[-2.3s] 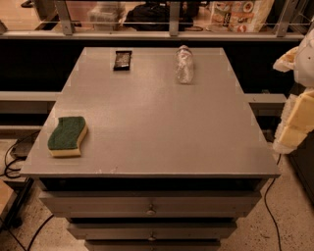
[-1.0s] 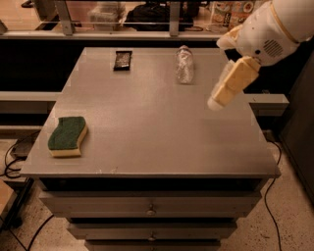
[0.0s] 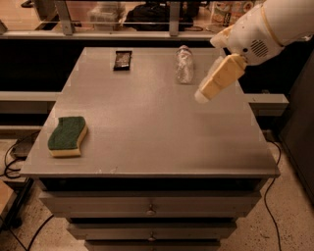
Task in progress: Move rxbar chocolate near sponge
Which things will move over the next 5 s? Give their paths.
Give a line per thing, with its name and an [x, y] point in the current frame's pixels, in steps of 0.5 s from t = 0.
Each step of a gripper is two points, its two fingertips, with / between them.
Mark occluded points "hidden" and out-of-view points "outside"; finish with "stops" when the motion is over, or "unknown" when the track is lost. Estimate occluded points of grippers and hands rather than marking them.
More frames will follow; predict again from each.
cream robot gripper: [200, 98]/[202, 88] [183, 88]/[185, 80] [165, 77]/[168, 70] [156, 70]/[160, 64] [148, 68]/[153, 62] [138, 67]/[144, 61] [124, 67]/[132, 60] [112, 68]/[122, 59] [106, 69]/[120, 58] [102, 70]/[118, 58] [105, 68]/[118, 58]

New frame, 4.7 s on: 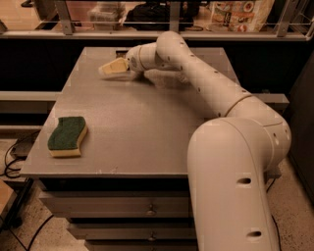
cream robot gripper: [101, 71]/[118, 58] [108, 66]/[119, 57] [114, 60]/[120, 57] [114, 60]/[118, 57] [114, 60]/[118, 57] [114, 60]/[118, 57] [113, 60]/[117, 57] stops

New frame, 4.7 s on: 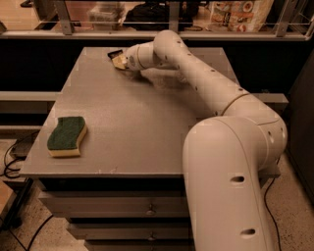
black chocolate rxbar: [121, 59] [117, 59] [113, 59] [104, 65] [104, 67] [99, 64] [94, 61] [89, 60] [86, 60] [81, 76] [84, 90]
cream robot gripper: [113, 60]/[117, 57] [110, 60]/[114, 57] [106, 59]/[110, 56] [97, 66]/[101, 63] [98, 69]/[102, 65] [93, 66]/[97, 63] [88, 64]/[92, 60] [83, 62]/[87, 59] [79, 63]/[83, 60] [75, 77]/[78, 74] [79, 92]/[83, 88]

